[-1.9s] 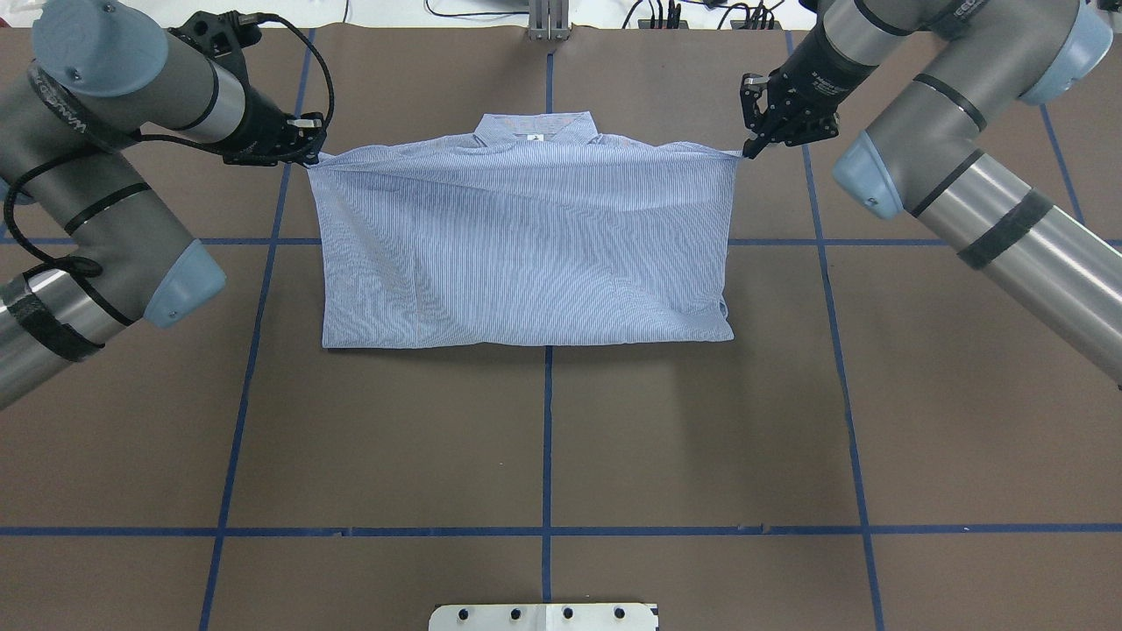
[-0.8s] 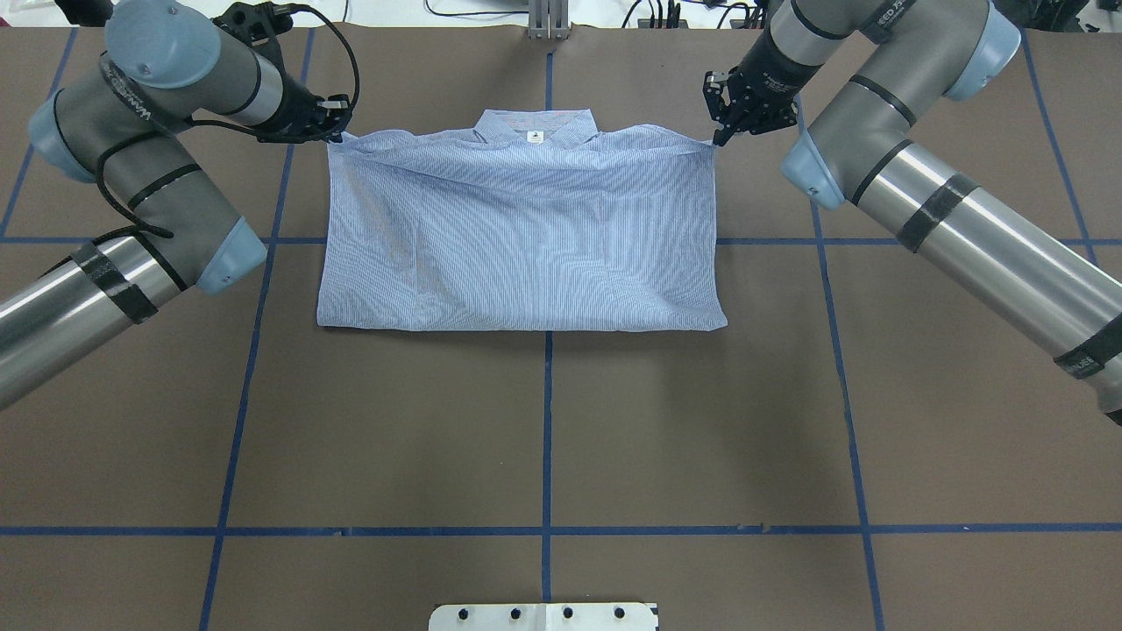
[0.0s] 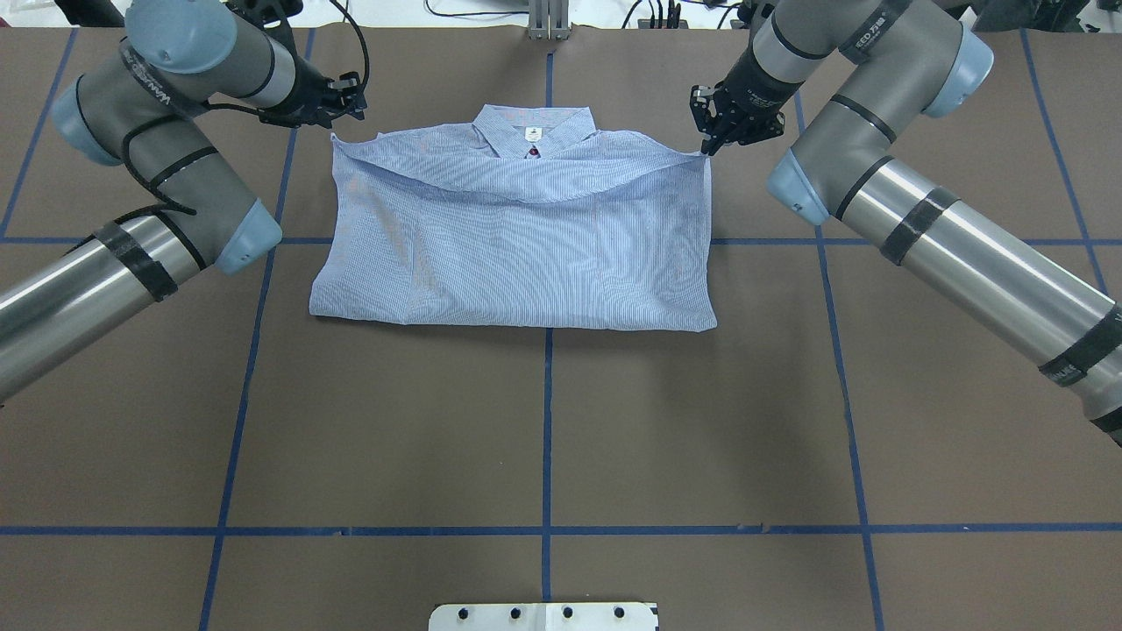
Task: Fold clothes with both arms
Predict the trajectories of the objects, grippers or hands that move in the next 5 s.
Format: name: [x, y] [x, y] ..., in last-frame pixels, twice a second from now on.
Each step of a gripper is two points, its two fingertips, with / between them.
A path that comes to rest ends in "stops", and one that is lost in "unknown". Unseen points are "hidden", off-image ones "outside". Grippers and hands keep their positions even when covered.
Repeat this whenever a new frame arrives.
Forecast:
light blue striped shirt: [517, 224] [517, 224] [517, 224] [517, 224] [517, 224] [517, 224] [520, 227] [541, 249] [603, 334] [656, 410] [668, 438]
robot's left gripper: [332, 120]/[356, 114] [263, 76]/[321, 58] [237, 63]/[300, 41] [233, 58]/[298, 34] [235, 56]/[300, 32] [235, 54]/[301, 30] [236, 52]/[302, 28] [238, 48]/[305, 24] [239, 46]/[307, 21] [238, 43]/[307, 18] [261, 81]/[330, 58]
robot's right gripper: [706, 150]/[707, 150] [680, 135]/[718, 148] [675, 193]/[733, 212] [667, 281]/[725, 299] [673, 306]/[724, 321] [679, 316]/[724, 328] [691, 333]/[702, 336] [719, 355]/[720, 355] [798, 467]/[800, 467] outside [767, 609]/[807, 622]

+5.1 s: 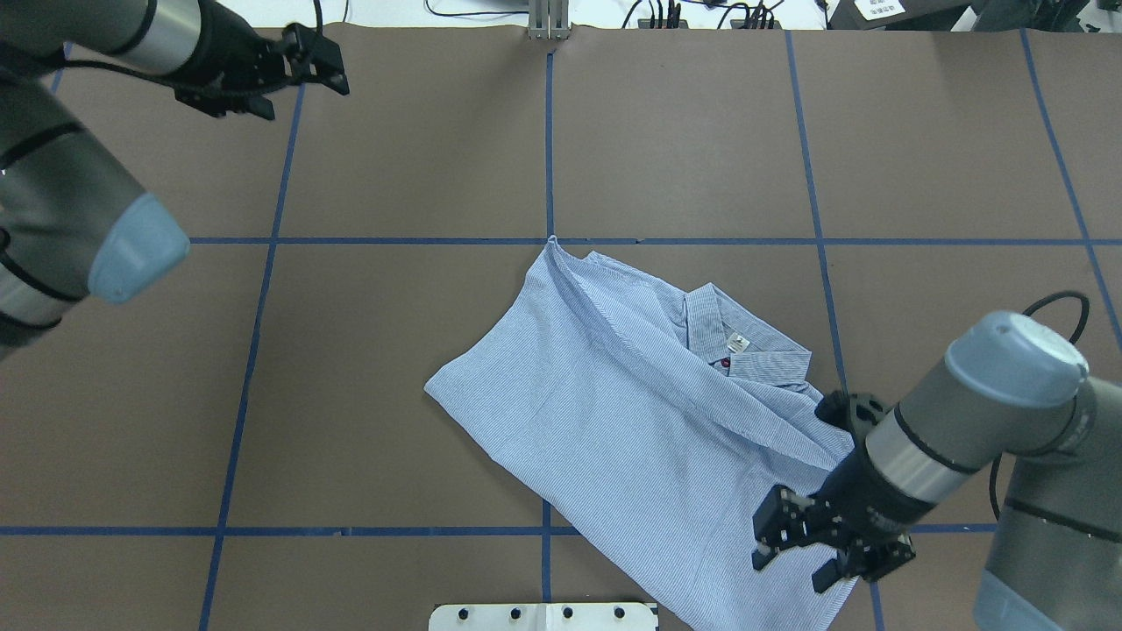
light blue striped shirt: [668, 438] [668, 438] [668, 438] [668, 438] [668, 438] [668, 438] [668, 438] [669, 438] [669, 434] [640, 400] [594, 353]
robot's left gripper: [276, 109]/[344, 86] [393, 279]/[457, 251] [418, 344]/[474, 316] [410, 360]/[466, 333] [419, 391]/[474, 368] [423, 397]/[474, 375] [429, 395]/[474, 376] [444, 390]/[469, 379] [457, 368]/[458, 368] [445, 276]/[445, 276] [424, 195]/[425, 195]
robot's right gripper: [759, 574]/[808, 592] [720, 358]/[784, 397] [706, 284]/[767, 325] stops

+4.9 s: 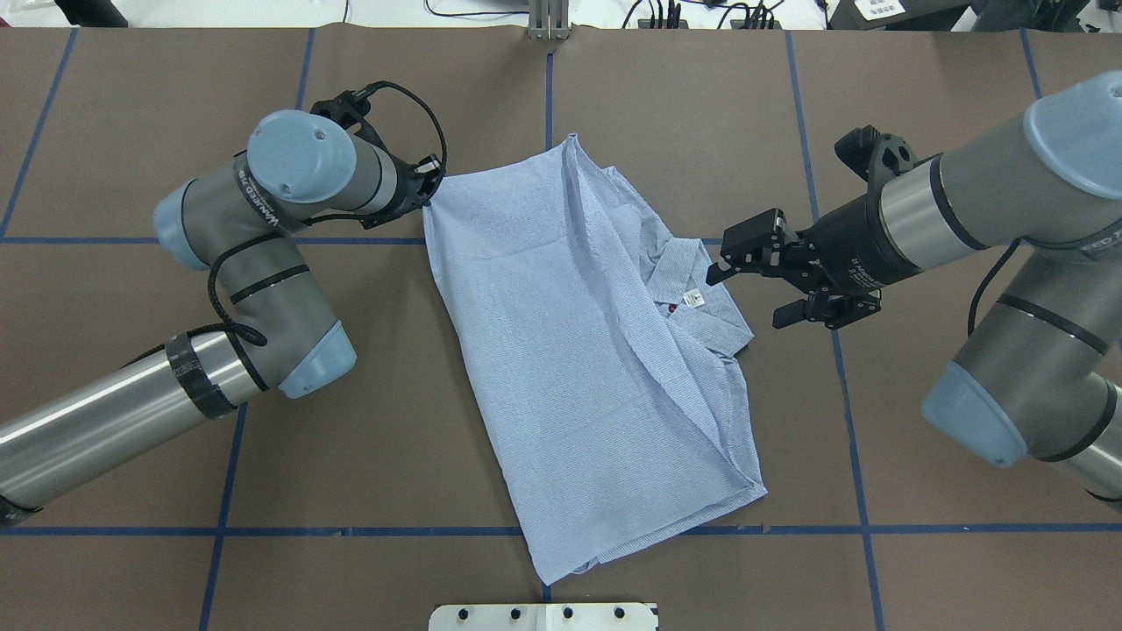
light blue striped shirt: [594, 356] [588, 332] stops
robot's left gripper: [424, 200]/[425, 200] [459, 154]/[460, 154] [468, 136]/[472, 133] [422, 148]/[464, 123] [355, 176]/[409, 149] [344, 183]/[398, 157] [343, 185]/[397, 159] [344, 186]/[398, 160] [345, 185]/[399, 159] [349, 184]/[404, 157] [354, 181]/[409, 154]
robot's right gripper: [709, 279]/[770, 318] [705, 283]/[765, 321] [692, 285]/[753, 318] [663, 304]/[728, 320] [610, 326]/[679, 321] [607, 347]/[671, 332] [617, 369]/[678, 347] [629, 372]/[689, 347] [649, 363]/[708, 337] [692, 340]/[750, 312] [756, 328]/[812, 296]

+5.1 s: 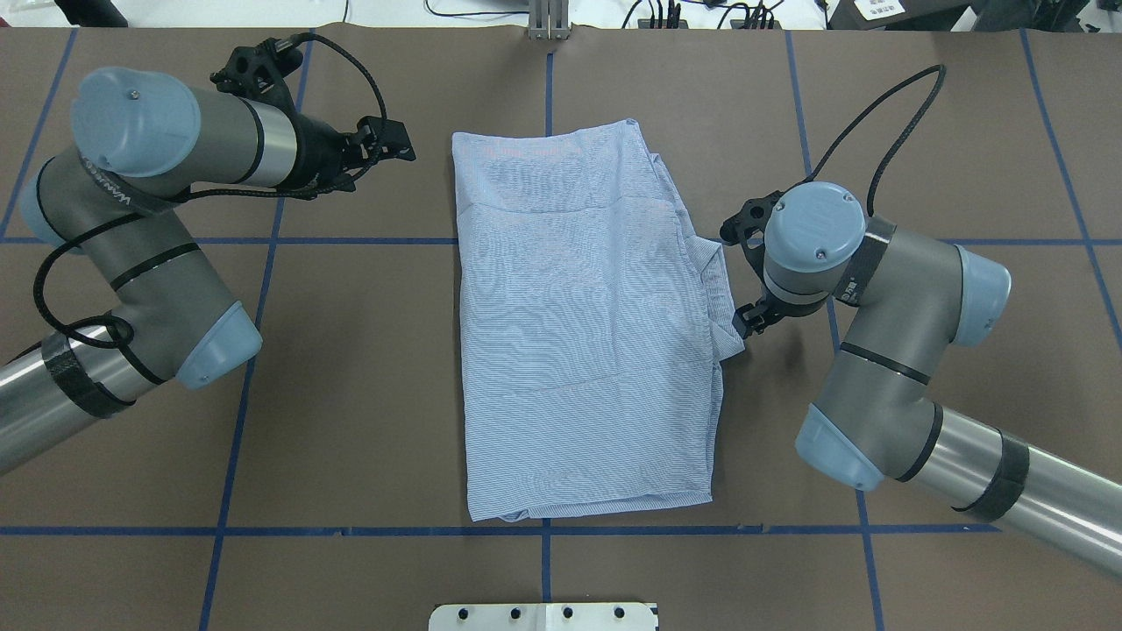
robot's left gripper: [355, 181]/[410, 154] [369, 200]/[424, 170] [427, 328]/[480, 293] [448, 448]/[501, 411] [455, 515]/[511, 480] [466, 521]/[513, 492] [465, 504]/[503, 480] [472, 501]/[506, 480] [480, 498]/[502, 484] [494, 485]/[495, 484] [498, 478]/[499, 477]
robot's right gripper: [758, 327]/[814, 294] [732, 325]/[793, 297] [701, 331]/[770, 314] [679, 341]/[746, 333] [668, 350]/[736, 343] [666, 350]/[734, 344] [667, 349]/[735, 343] [668, 349]/[735, 343] [669, 352]/[737, 346] [671, 352]/[739, 347] [645, 369]/[715, 385]

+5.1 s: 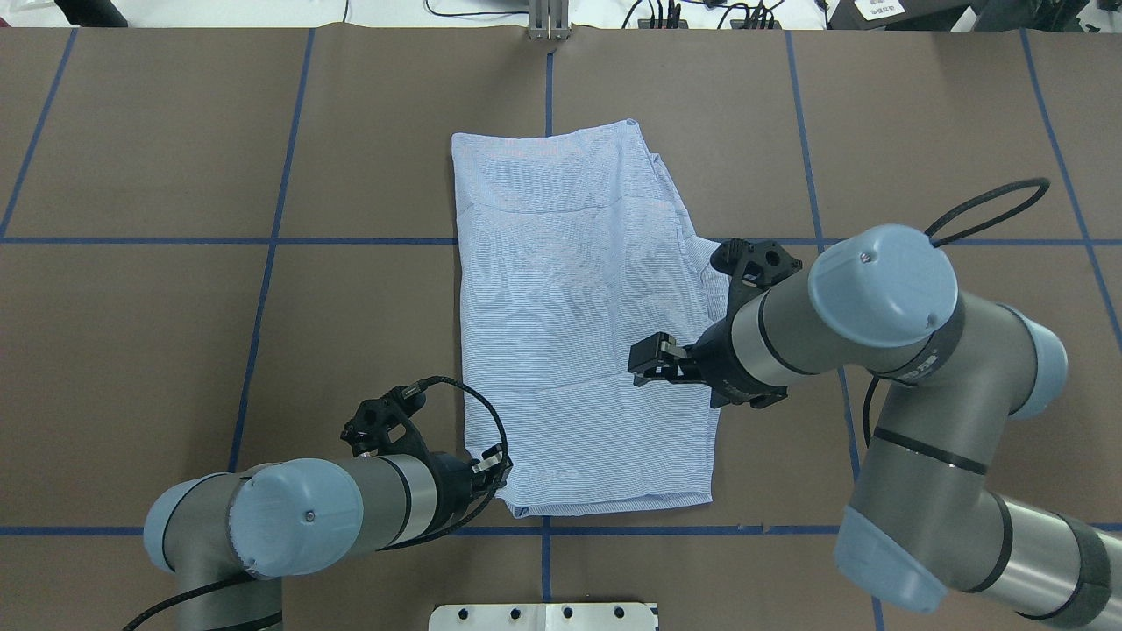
robot's left gripper: [498, 477]/[499, 476] [504, 475]/[505, 474] [512, 474]/[512, 474] [515, 474]/[516, 474] stops
robot's right gripper: [640, 378]/[710, 397] [636, 421]/[705, 444] [625, 428]/[691, 449] [634, 439]/[701, 459] [644, 452]/[710, 472] [649, 458]/[715, 478] [648, 463]/[714, 483] [655, 468]/[704, 482] [671, 473]/[684, 477] [670, 473]/[671, 473] [662, 481]/[664, 482]

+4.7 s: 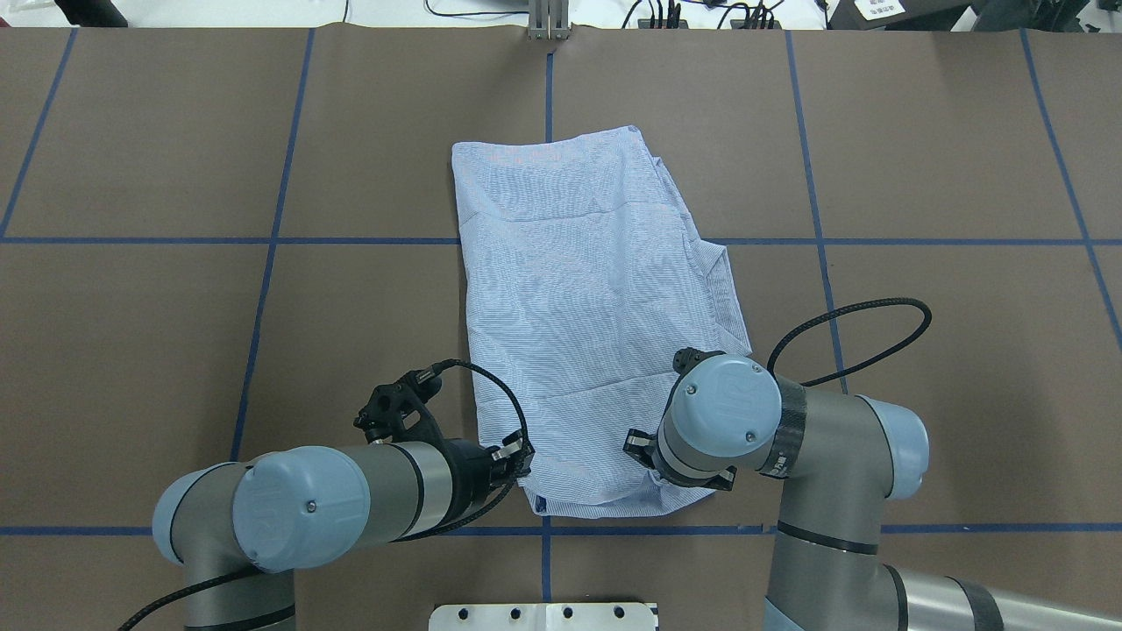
light blue striped shirt: [596, 330] [600, 347] [603, 365] [606, 354] [609, 316] [604, 277] [598, 252] [592, 232] [587, 212] [584, 192] [584, 179]
robot's left gripper: [522, 464]/[523, 464] [517, 474]/[518, 473] [528, 516]/[529, 515] [518, 480]/[518, 479] [515, 337]/[516, 337] [518, 254]/[519, 254] [507, 222]/[508, 221] [510, 218]/[511, 218] [489, 184]/[490, 184] [465, 157]/[465, 157] [479, 149]/[479, 149]
robot's right gripper: [667, 472]/[669, 473] [659, 498]/[661, 499] [650, 553]/[652, 553] [660, 491]/[662, 491] [672, 387]/[673, 387] [658, 264]/[660, 265] [645, 209]/[647, 209] [635, 194]/[637, 195] [615, 169]/[617, 170] [619, 134]/[620, 135] [617, 111]/[618, 112]

